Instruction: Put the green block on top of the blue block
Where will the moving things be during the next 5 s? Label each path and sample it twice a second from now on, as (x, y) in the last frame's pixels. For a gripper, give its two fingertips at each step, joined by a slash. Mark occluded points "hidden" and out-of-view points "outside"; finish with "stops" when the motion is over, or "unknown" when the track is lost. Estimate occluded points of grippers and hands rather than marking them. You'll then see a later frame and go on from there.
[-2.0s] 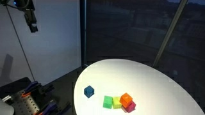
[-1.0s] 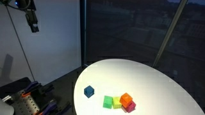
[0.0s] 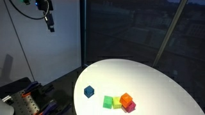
gripper: (53, 32)/(51, 30) (63, 32)/(62, 29) (69, 33)/(69, 29) (73, 34)/(73, 30) (79, 39)/(78, 34) (88, 44)/(85, 39) (92, 46)/(88, 41) (92, 46)/(89, 41) (94, 46)/(90, 41) (98, 47)/(95, 41) (104, 48)/(100, 43)

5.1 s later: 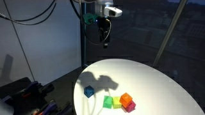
gripper: (105, 49)/(101, 43) (110, 52)/(106, 46) (114, 56)/(108, 50) (115, 62)/(110, 56) (113, 67)/(110, 60) (110, 70)/(110, 63) (110, 70)/(110, 63) (110, 70)/(110, 63) (112, 73)/(112, 65) (112, 77)/(112, 69) (110, 83)/(110, 74)

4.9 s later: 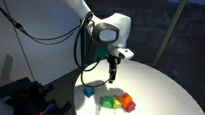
gripper: (110, 82)/(110, 73) (110, 89)/(110, 79) (109, 94)/(109, 84) (108, 95)/(108, 85) (108, 95)/(108, 85) (107, 97)/(107, 87) (107, 99)/(108, 89) (107, 102)/(107, 92) (108, 103)/(108, 93) (108, 104)/(108, 94) (108, 105)/(109, 94)

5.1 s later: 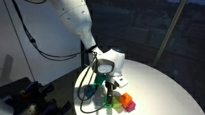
green block: (108, 102) (108, 102) (108, 102) (108, 102) (108, 104) (109, 103) (110, 101) (110, 96) (109, 91) (106, 87) (101, 85)
gripper: (108, 105)/(108, 95) (107, 106)/(108, 96) (107, 107)/(108, 97) (107, 108)/(107, 98) (107, 107)/(107, 100) (108, 106)/(108, 101) (109, 104)/(109, 98) (110, 99)/(110, 93) (110, 94)/(109, 88) (107, 90)/(105, 85) (101, 87)/(99, 82)

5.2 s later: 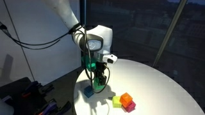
green block: (99, 84) (96, 84) (93, 83) (90, 84) (89, 85) (89, 86) (89, 86) (90, 87) (90, 88) stops
gripper: (99, 86)/(97, 82) (96, 86)/(93, 82) (92, 85)/(89, 82) (91, 86)/(88, 83) (90, 87)/(87, 84) (89, 88)/(86, 85) (89, 89)/(86, 86) (91, 89)/(87, 86) (91, 90)/(88, 87) (93, 91)/(87, 85) (94, 91)/(88, 84)

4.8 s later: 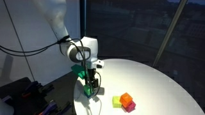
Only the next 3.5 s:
gripper: (94, 91)/(87, 84) (95, 91)/(88, 84) (95, 87)/(88, 81) (94, 84)/(87, 77) (93, 80)/(86, 72) (91, 76)/(83, 68) (87, 75)/(79, 68) (87, 75)/(78, 68)

